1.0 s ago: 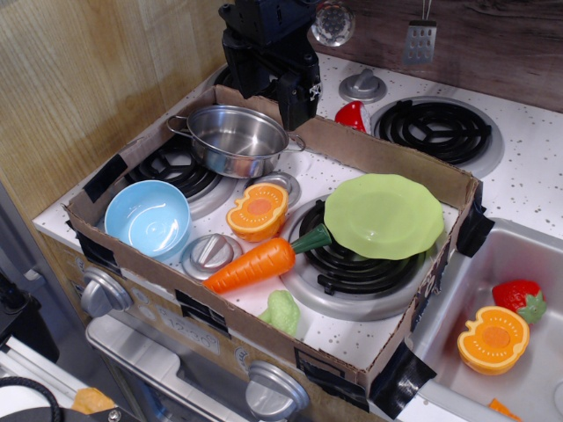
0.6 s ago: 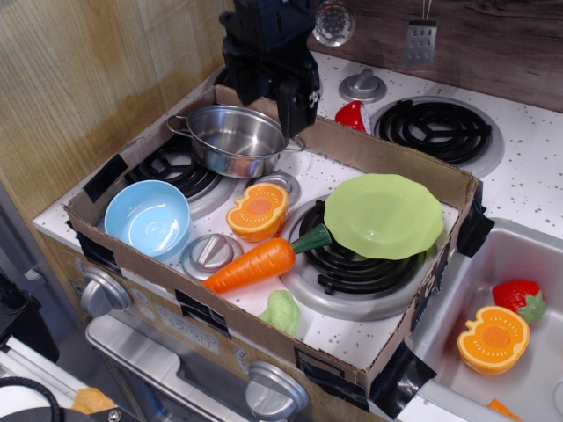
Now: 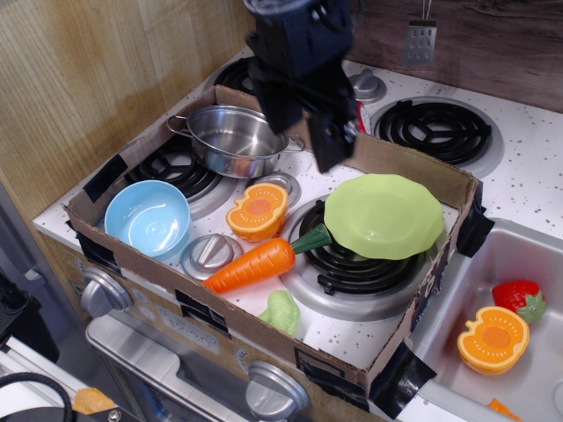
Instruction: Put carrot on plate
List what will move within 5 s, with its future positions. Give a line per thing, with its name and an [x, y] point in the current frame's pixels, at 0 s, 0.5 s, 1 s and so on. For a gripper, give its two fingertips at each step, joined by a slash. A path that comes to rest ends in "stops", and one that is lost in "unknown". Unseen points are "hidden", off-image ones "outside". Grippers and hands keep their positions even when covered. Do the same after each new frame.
orange toy carrot: [265, 261] [265, 261] [265, 261] [265, 261] [273, 263] [304, 248] [335, 233] [367, 218] [393, 214] [404, 232] [404, 232]
black robot gripper: [277, 132]/[325, 171] [299, 207]/[337, 250] [301, 233]/[335, 276] [309, 238]/[331, 268] [322, 241]/[341, 267] [354, 222]/[373, 247] [385, 202]/[404, 227] [417, 183]/[435, 207] [439, 182]/[466, 212] [407, 159]/[450, 203] [399, 123]/[445, 170]

